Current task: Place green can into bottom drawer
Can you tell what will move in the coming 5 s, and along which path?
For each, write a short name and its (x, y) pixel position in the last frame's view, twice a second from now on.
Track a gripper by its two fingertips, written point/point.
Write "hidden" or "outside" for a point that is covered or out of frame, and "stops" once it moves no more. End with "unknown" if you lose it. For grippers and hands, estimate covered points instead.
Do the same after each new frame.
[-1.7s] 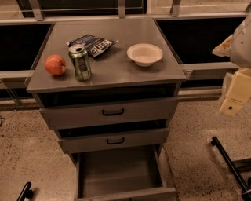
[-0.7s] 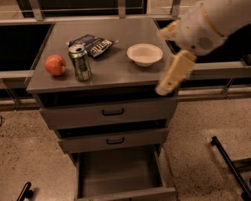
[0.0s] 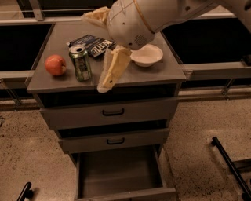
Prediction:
green soda can: (80, 63) (80, 63) (80, 63) (80, 63) (80, 63) (80, 63) (80, 63) (80, 63) (77, 63) (71, 63) (70, 63)
robot gripper: (102, 90)/(82, 18) (94, 87)/(74, 17) (72, 84)/(58, 23) (69, 81)/(67, 26) (68, 76)/(74, 30) (68, 74)/(78, 34) (68, 76)/(79, 38) (67, 78)/(80, 42) (62, 76)/(74, 44) (54, 73)/(65, 46) (53, 72)/(61, 46)

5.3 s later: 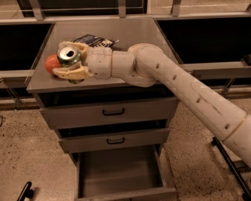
green soda can: (72, 63) (76, 76) (77, 102) (84, 124) (102, 142) (114, 154) (114, 156) (115, 157) (115, 159) (116, 160) (117, 161)
robot gripper: (55, 71)/(60, 45) (60, 84)/(67, 53) (64, 115)/(64, 87) (74, 140)/(69, 117) (94, 156)/(90, 135) (107, 167)/(103, 148) (107, 170)/(104, 151) (108, 168)/(106, 152) (109, 168)/(108, 153) (110, 169)/(109, 154) (111, 170)/(110, 155)

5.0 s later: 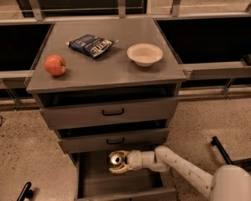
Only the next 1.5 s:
green soda can: (117, 161) (117, 166) (116, 168) (115, 168)
robot gripper: (111, 170)/(110, 155) (111, 174)/(110, 161) (110, 176)/(109, 163) (109, 176)/(108, 163)

